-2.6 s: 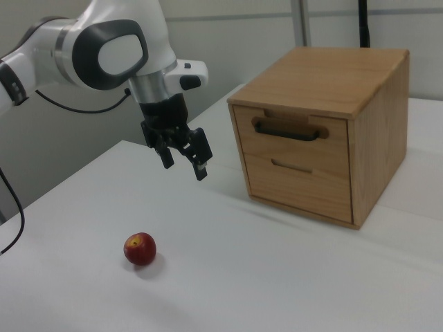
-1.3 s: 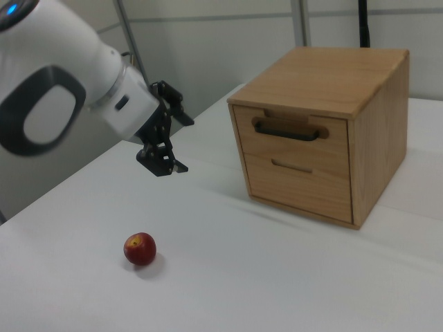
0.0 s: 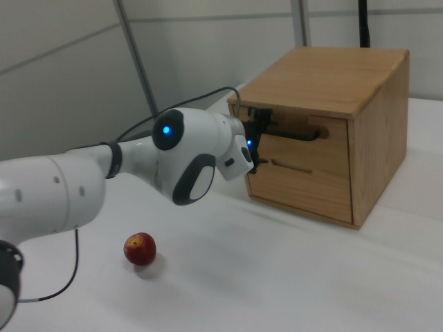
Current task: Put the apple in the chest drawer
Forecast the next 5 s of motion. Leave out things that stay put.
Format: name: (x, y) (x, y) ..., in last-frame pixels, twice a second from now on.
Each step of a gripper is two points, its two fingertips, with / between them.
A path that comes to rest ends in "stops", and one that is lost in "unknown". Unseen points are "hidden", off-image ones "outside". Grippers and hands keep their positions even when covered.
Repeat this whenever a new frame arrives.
wooden drawer with black handle: (292, 138) (292, 138) (292, 138) (290, 140) (284, 148) (270, 165) (267, 169) stops
gripper: (265, 160)/(275, 125) (272, 154)/(277, 128) (279, 137)/(280, 130) (278, 137)/(279, 131) (263, 151)/(264, 145) (227, 181)/(229, 175) (223, 186)/(225, 181) (221, 163)/(225, 140) (176, 170)/(162, 146) (150, 180)/(123, 170) (153, 226)/(126, 226)

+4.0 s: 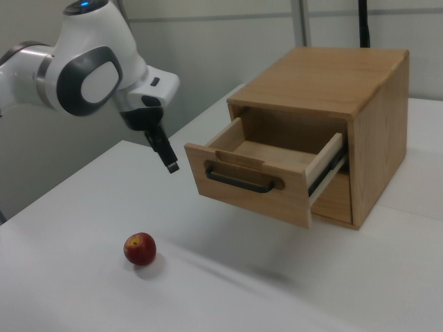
red apple: (140, 249) (140, 249) (140, 249) (140, 249) (143, 248) (145, 248) (142, 205) (138, 163) (186, 135) (234, 107) (248, 120)
gripper: (176, 170)/(162, 146) (150, 180)/(123, 170) (153, 226)/(126, 226) (146, 240)/(119, 243) (153, 247)/(126, 252) (159, 248)/(133, 254) (159, 241)/(136, 246) (153, 170)/(131, 174) (201, 110)/(178, 107) (255, 99)/(231, 90) (259, 140)/(236, 132)

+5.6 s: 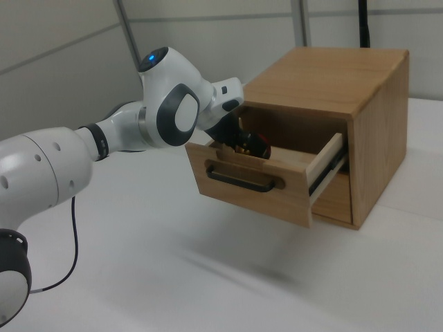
red apple: (253, 149) (241, 151) (231, 153) (232, 153) (233, 153) (234, 153) (235, 154) (249, 139) hidden hidden hidden
wooden drawer with black handle: (267, 169) (267, 169) (267, 169) (267, 169) (267, 169) (267, 169) (267, 169) (276, 158) (289, 142) stops
gripper: (267, 158)/(244, 152) (263, 155)/(238, 146) (247, 123)/(222, 109) (199, 132)/(170, 124) (212, 178)/(185, 174) (227, 195)/(216, 194) (223, 194)/(223, 194) (241, 173)/(241, 173) (267, 152)/(267, 152) (276, 155)/(276, 155) (276, 160)/(276, 160)

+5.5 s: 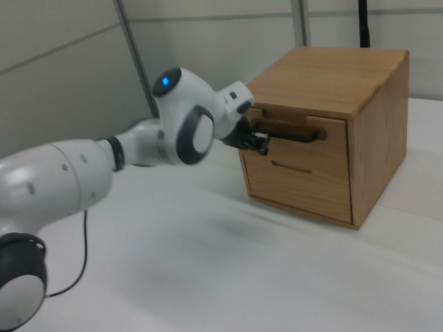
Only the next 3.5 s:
gripper: (268, 153)/(268, 153) (227, 169)/(226, 169) (210, 179)/(195, 177) (215, 177)/(186, 172) (216, 177)/(186, 172) (211, 179)/(181, 172) stops

